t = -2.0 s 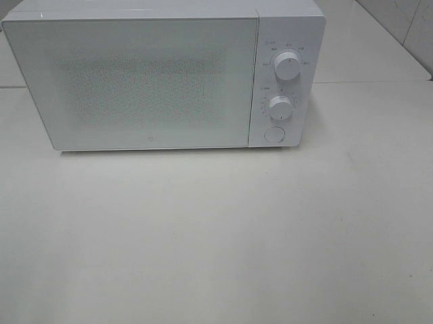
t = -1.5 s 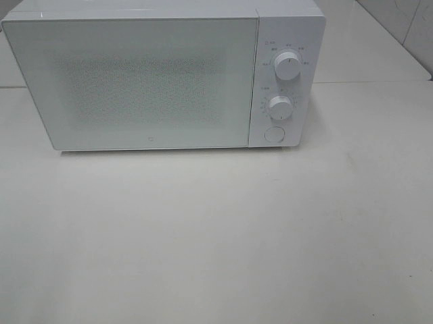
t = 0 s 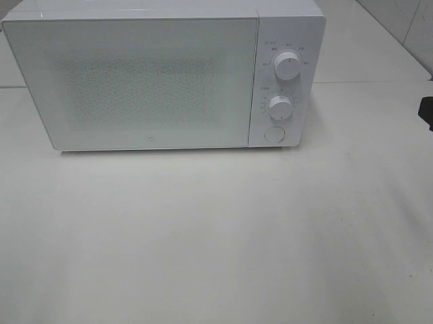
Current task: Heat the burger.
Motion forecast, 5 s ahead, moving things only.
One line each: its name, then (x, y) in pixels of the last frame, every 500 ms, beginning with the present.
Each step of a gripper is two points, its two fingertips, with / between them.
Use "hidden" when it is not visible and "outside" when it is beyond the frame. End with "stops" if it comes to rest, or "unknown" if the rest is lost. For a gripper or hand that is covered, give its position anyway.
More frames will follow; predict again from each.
right gripper: (419, 113)/(424, 99) (390, 147)/(386, 118) (315, 171)/(321, 142) (283, 169)/(293, 141) (290, 159)/(289, 126) (304, 146)/(303, 139) (299, 163)/(297, 157) (287, 164)/(285, 157) (281, 151)/(279, 145) (278, 139)/(276, 133) (275, 136)/(275, 130)

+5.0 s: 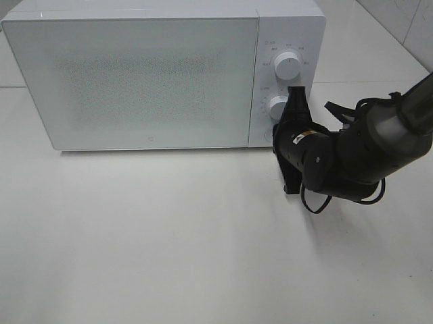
white microwave door: (139, 84) (139, 84) (139, 84) (138, 93) (105, 139) (64, 167) (50, 172) (39, 176) stops
right gripper: (275, 136)/(275, 130) (274, 136)/(274, 130) (273, 135)/(272, 129) (271, 136)/(270, 130) (270, 136)/(269, 129) (270, 137)/(267, 126) (269, 144)/(258, 117) (273, 167)/(252, 128) (290, 209)/(268, 177) (301, 206)/(297, 170) (324, 177)/(293, 151)

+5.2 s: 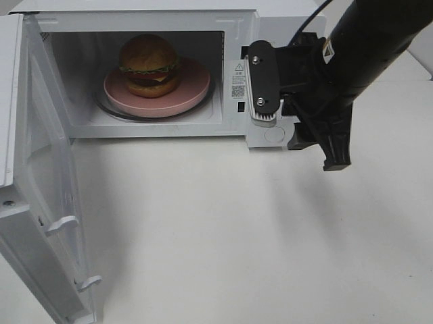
burger: (150, 66) (150, 66) (150, 66) (150, 66) (150, 66) (150, 68) (152, 72) (155, 76) (154, 78) (151, 83) (165, 95)
pink plate: (157, 88) (157, 88) (157, 88) (157, 88) (157, 88) (158, 90) (161, 94) (164, 99) (164, 102) (163, 108) (178, 121)
right gripper: (332, 167)/(292, 145) (266, 160)/(234, 145) (224, 148)/(200, 137) (193, 139)/(173, 128) (177, 150)/(160, 138) (171, 135)/(164, 119) (177, 135)/(172, 117) (186, 138)/(180, 120) (194, 140)/(186, 118) (205, 146)/(192, 117) (227, 159)/(212, 126)

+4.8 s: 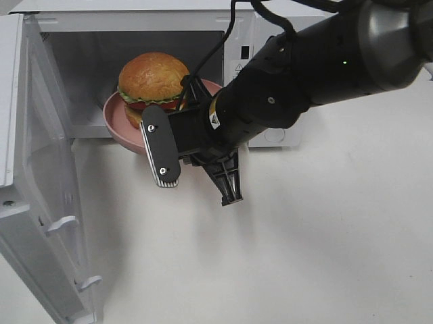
burger: (154, 92) (180, 100) (228, 112) (278, 129) (377, 121) (424, 127) hidden hidden hidden hidden hidden
pink plate: (167, 117) (195, 128) (244, 146) (296, 166) (386, 159) (417, 139) hidden hidden hidden hidden hidden
right gripper: (213, 155)/(200, 123) (248, 165)/(231, 130) (308, 179)/(293, 145) (373, 193)/(359, 162) outside outside outside outside outside (428, 253)/(430, 233) (422, 250)/(428, 230)

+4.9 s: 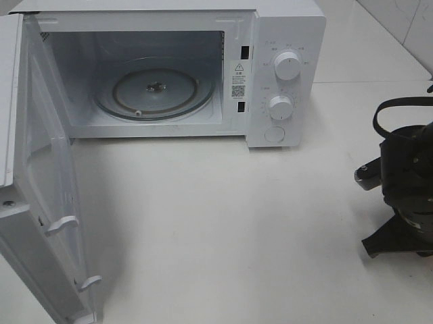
right gripper: (426, 253)/(429, 233) (406, 239)/(425, 219) (380, 190)/(394, 157) outside outside outside outside outside outside outside outside

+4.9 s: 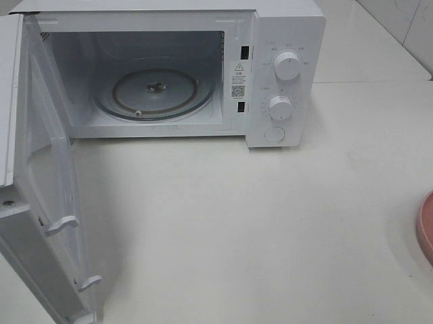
white microwave door: (39, 176) (39, 176) (39, 176) (40, 175) (47, 173) (107, 137) (129, 111) (139, 88) (139, 87) stops
left gripper: outside outside outside outside outside (70, 130)/(69, 174) (123, 110)/(131, 149) (170, 91)/(191, 124) (199, 71)/(224, 99) (223, 72)/(247, 99) (224, 74)/(247, 99)

